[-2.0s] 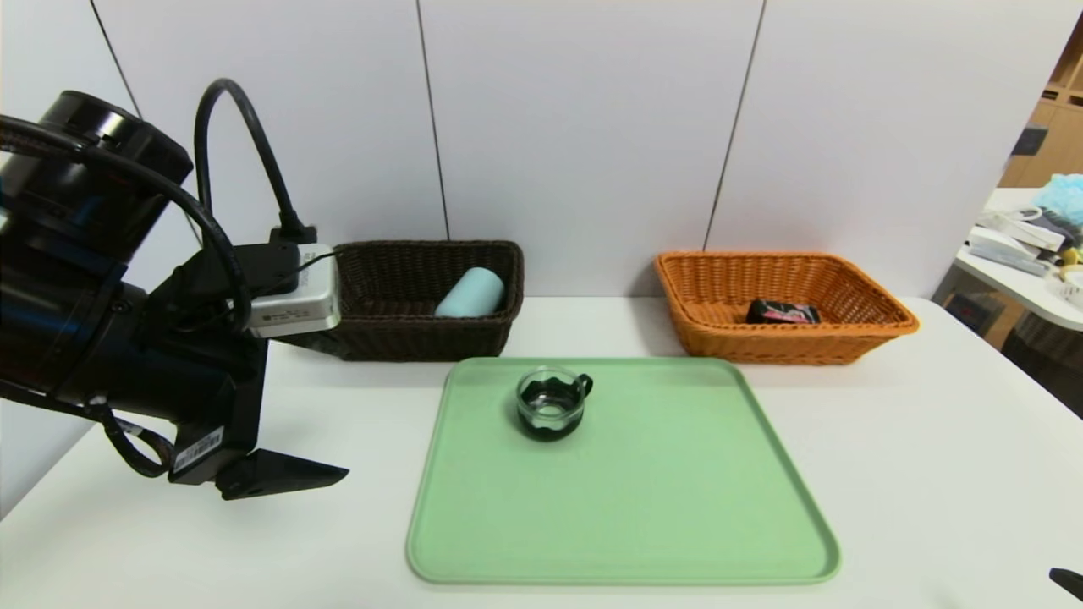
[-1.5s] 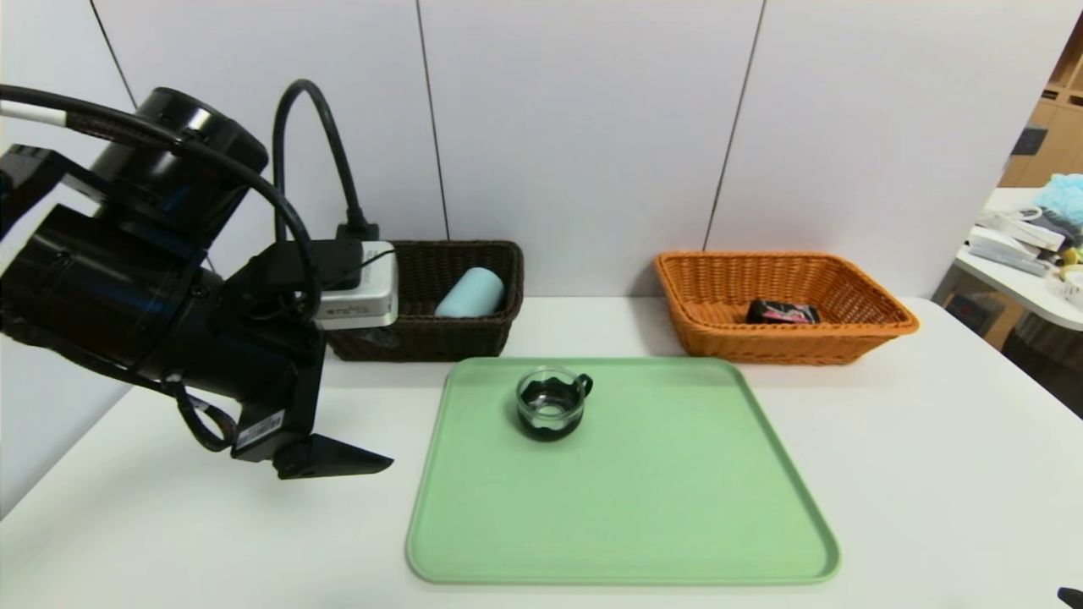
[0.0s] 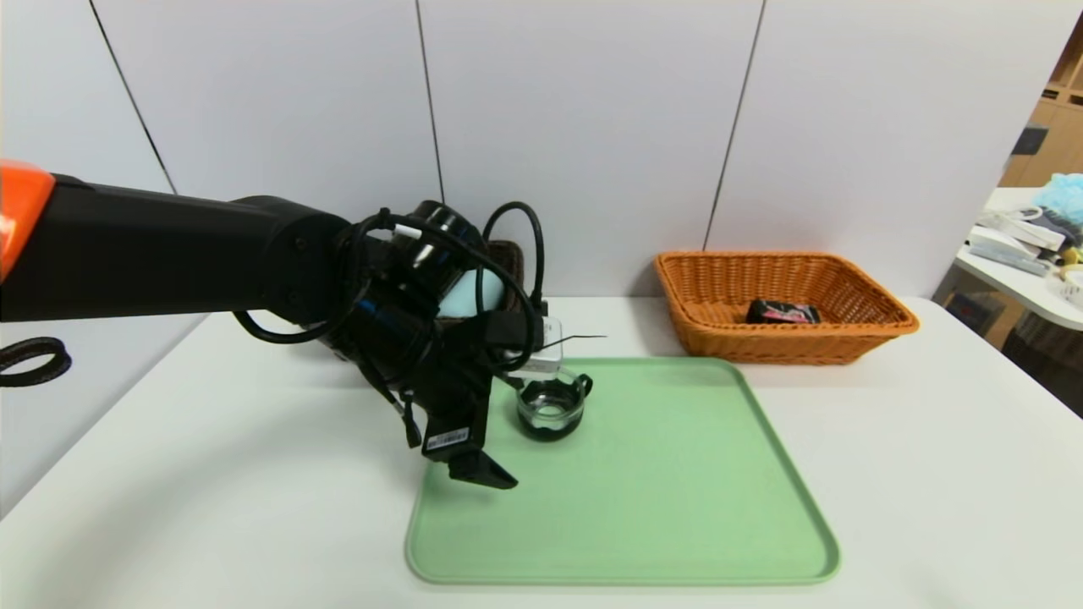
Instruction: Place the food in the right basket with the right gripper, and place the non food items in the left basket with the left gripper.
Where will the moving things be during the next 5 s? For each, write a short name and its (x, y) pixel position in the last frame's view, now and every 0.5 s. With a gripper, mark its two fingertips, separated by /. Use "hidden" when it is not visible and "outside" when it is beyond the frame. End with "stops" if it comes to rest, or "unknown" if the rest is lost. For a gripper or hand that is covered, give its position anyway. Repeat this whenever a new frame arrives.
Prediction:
glass cup with black handle: (552, 404) (552, 404) (552, 404) (552, 404) (552, 404) (552, 404) (552, 404) (547, 407) (535, 414) (537, 408) (551, 362)
robot's left gripper: (515, 387)/(511, 478) (538, 377)/(538, 462) (531, 398)/(523, 484) (531, 397)/(523, 482) (534, 394)/(526, 477) (535, 395)/(527, 478) (536, 398)/(527, 480) (534, 416)/(528, 466) (532, 438)/(532, 442) (536, 433)/(536, 437) (555, 390)/(555, 394)
robot's right gripper: outside outside/(1081, 552) outside/(1079, 559) stops

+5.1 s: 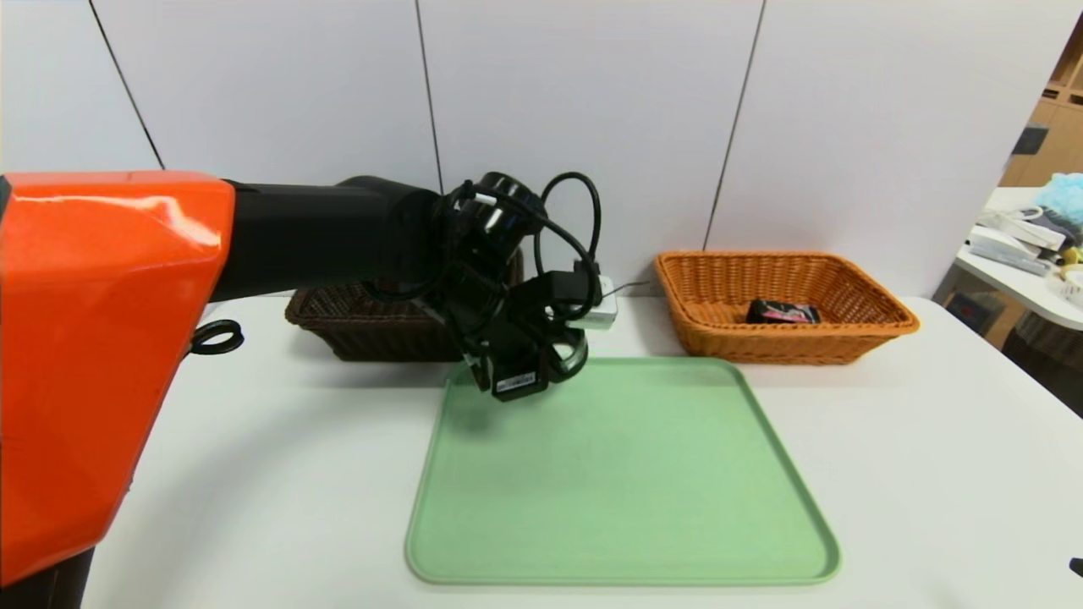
glass cup with black handle: (555, 350) (560, 315) (548, 275) (525, 236) (475, 233) (424, 246) (385, 267) (382, 290) (382, 293) (383, 298) (385, 305)
robot's left gripper: (560, 374)/(560, 378) (570, 333)/(571, 337) (571, 292)/(573, 296) (544, 256)/(546, 259) (497, 249)/(500, 251) (447, 263)/(449, 266) (408, 279)/(410, 282) (403, 298)/(404, 301) (405, 299)/(410, 308) (400, 259)/(422, 293) (392, 236)/(424, 279)

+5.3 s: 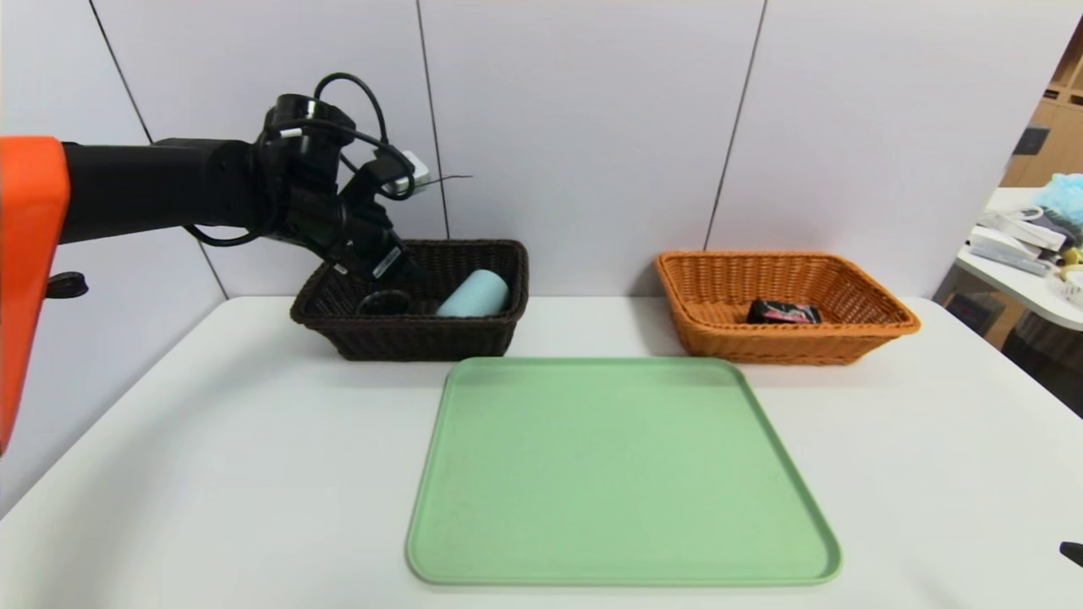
robot's left gripper: (389, 230)/(429, 273) (383, 249)/(430, 293) (346, 303)/(406, 345) (289, 356)/(363, 395) (243, 394)/(329, 424) (206, 438)/(299, 467) (153, 463)/(259, 482) (85, 474)/(205, 478) (36, 506)/(166, 499) (27, 546)/(158, 543) outside/(115, 560)
robot's right gripper: (972, 607)/(1061, 540) (969, 603)/(1058, 536) (958, 593)/(1045, 528) (948, 590)/(1035, 526) (942, 579)/(1029, 521) (944, 566)/(1036, 516) (956, 553)/(1053, 516) (964, 548)/(1064, 518) (978, 545)/(1081, 522) (1013, 543)/outside (1035, 569)/outside

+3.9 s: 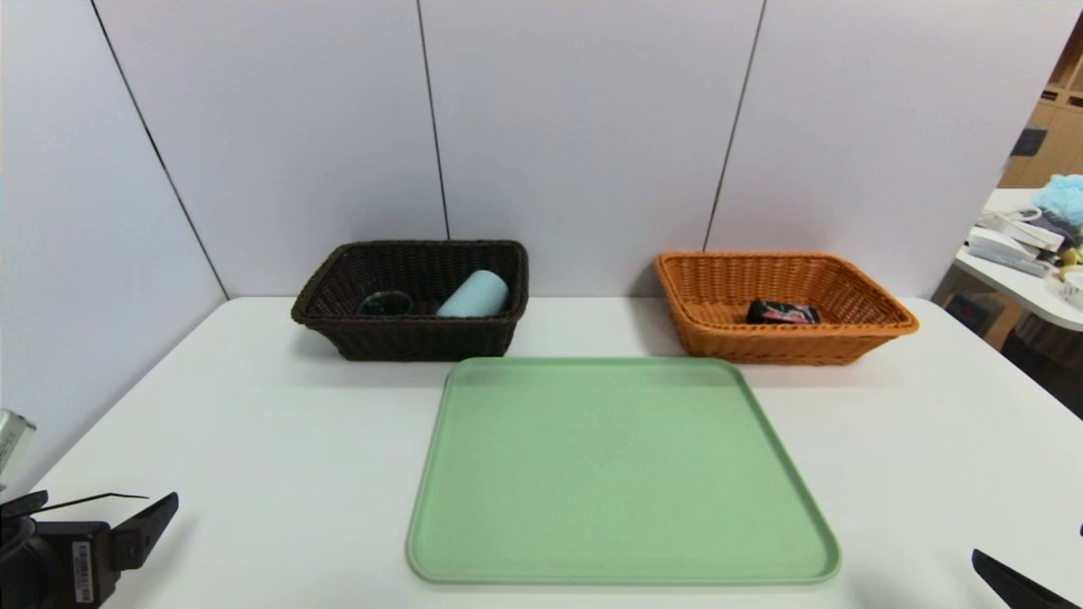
robot's left gripper: (41, 500)/(169, 494) (32, 540)/(162, 537) outside/(118, 557) outside/(100, 568) outside/(89, 581) outside outside outside outside outside outside
robot's right gripper: (974, 544)/(1078, 521) (1010, 539)/outside (1032, 568)/outside (1056, 571)/outside outside outside outside outside outside outside outside

